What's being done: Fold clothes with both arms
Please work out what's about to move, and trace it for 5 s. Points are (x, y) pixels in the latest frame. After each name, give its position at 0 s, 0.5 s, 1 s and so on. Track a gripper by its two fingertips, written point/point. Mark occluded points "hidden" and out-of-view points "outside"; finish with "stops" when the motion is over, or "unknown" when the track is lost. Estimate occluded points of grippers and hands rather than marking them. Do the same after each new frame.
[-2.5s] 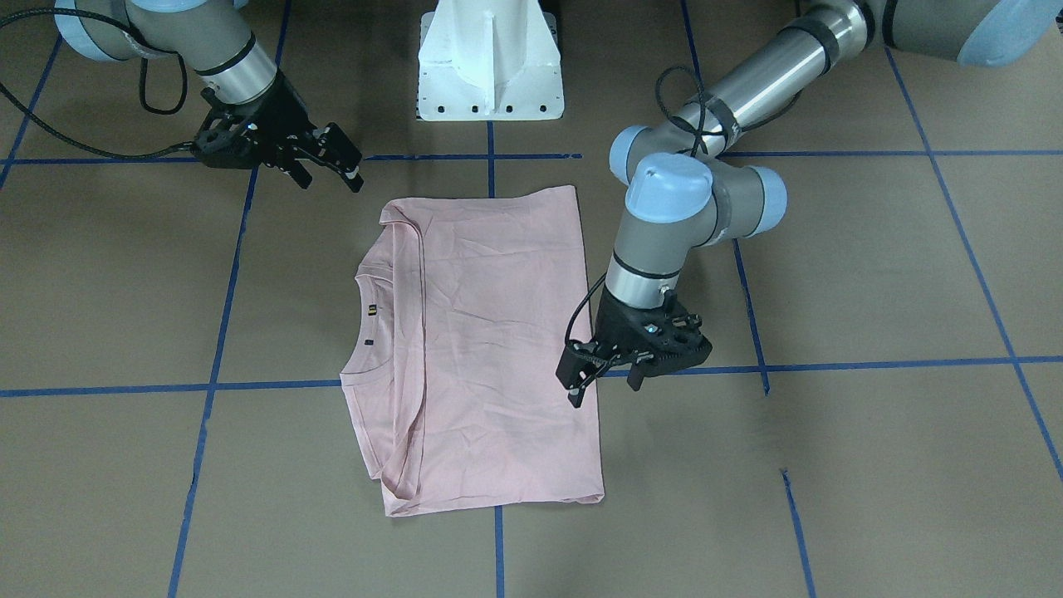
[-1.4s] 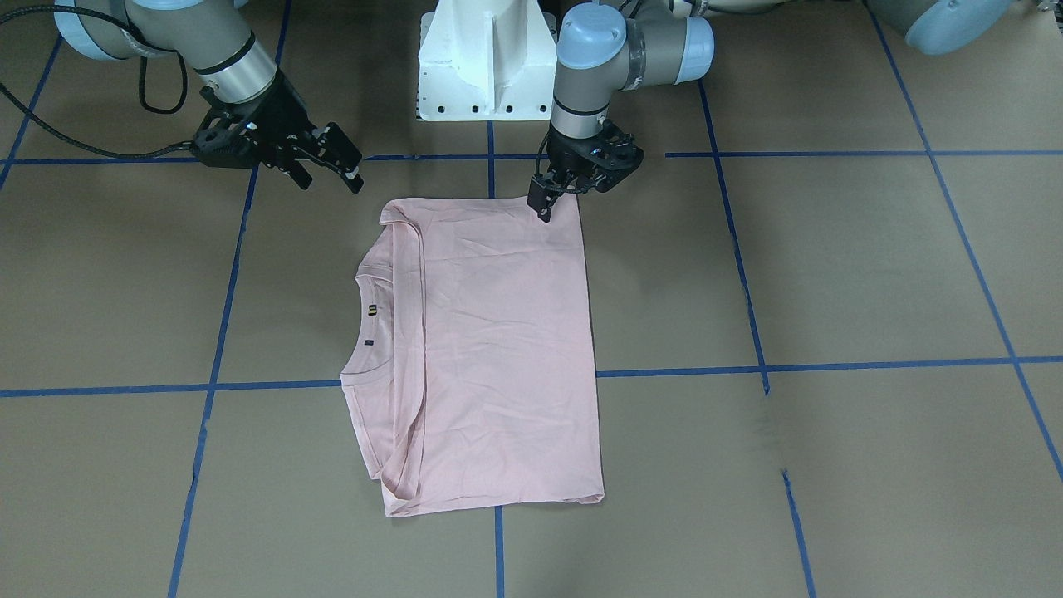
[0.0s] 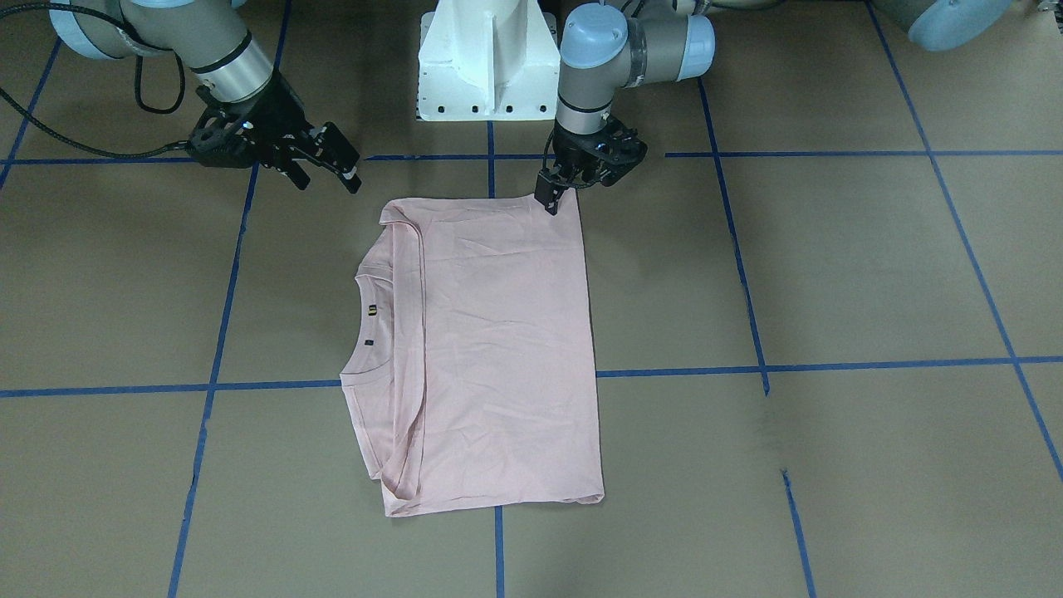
robot's left gripper: (586, 187)/(552, 213) (581, 185)/(549, 209) (570, 193)/(555, 205) (559, 189)/(558, 189) (553, 182)/(552, 182) stops
robot's right gripper: (357, 191)/(310, 189) (354, 194)/(307, 192) (353, 195)/(306, 192) (356, 194)/(308, 192) (370, 194)/(324, 188) (395, 204)/(349, 190) (419, 205)/(372, 186) (425, 221)/(378, 203) (431, 233)/(385, 216) stops

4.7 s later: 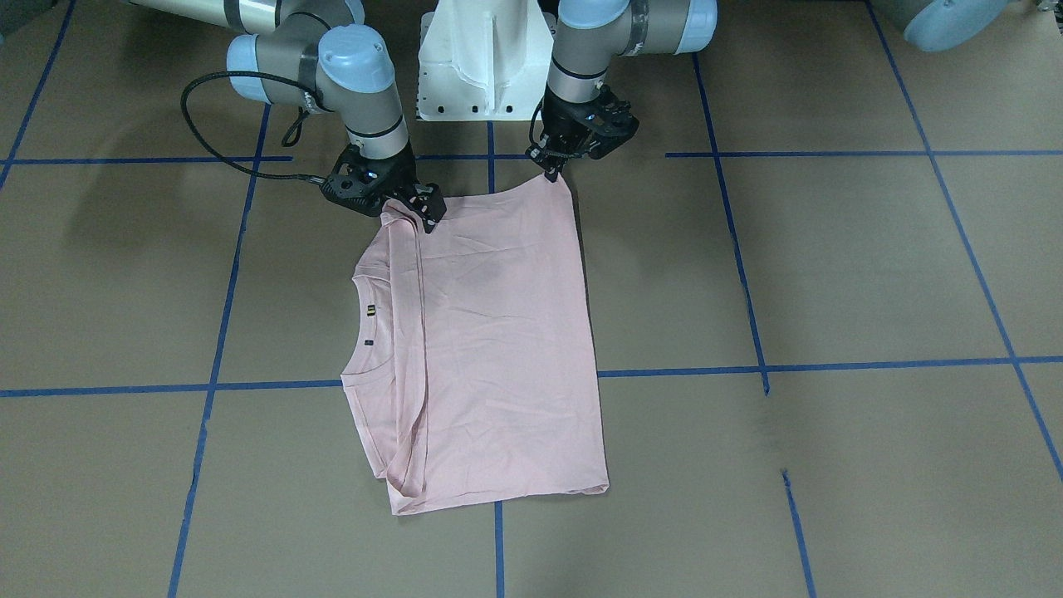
pink T-shirt: (482, 347) (483, 347) (484, 345) (485, 342) (489, 330) (496, 305) (500, 290) (501, 312) (500, 335) (493, 362) (488, 380)
robot's left gripper: (551, 180)/(550, 181) (550, 179)/(549, 180) (550, 179)/(549, 180) (550, 179)/(549, 179) (548, 154)/(547, 154) (551, 120)/(550, 120) (558, 143)/(557, 144) (570, 203)/(568, 204) (572, 232)/(571, 233) (612, 314)/(610, 316) (675, 378)/(645, 397)
robot's right gripper: (431, 232)/(385, 215) (423, 233)/(388, 219) (408, 230)/(404, 228) (411, 226)/(407, 224) (416, 207)/(412, 206) (427, 168)/(423, 167) (426, 185)/(422, 185) (429, 243)/(425, 242) (426, 291)/(422, 290) (431, 398)/(427, 396) (435, 480)/(394, 460)

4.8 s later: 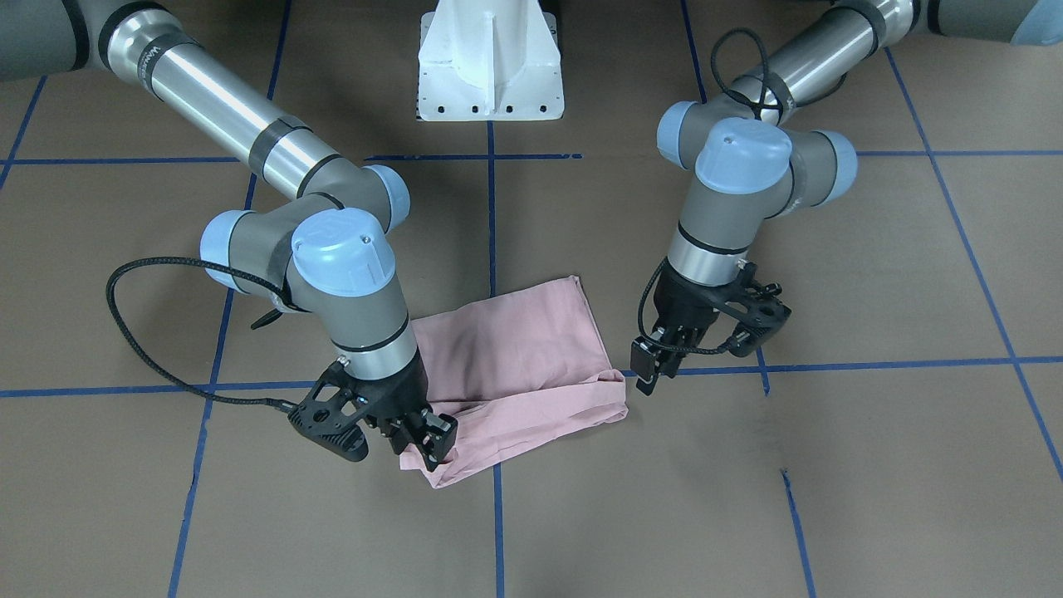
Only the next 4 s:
robot's left gripper: (660, 376)/(644, 387) (678, 362)/(634, 389) (738, 366)/(690, 390) (975, 367)/(913, 375) outside outside outside outside outside
robot's right gripper: (435, 468)/(408, 455) (435, 485)/(377, 457) (346, 504)/(279, 484) (65, 497)/outside outside outside outside outside outside

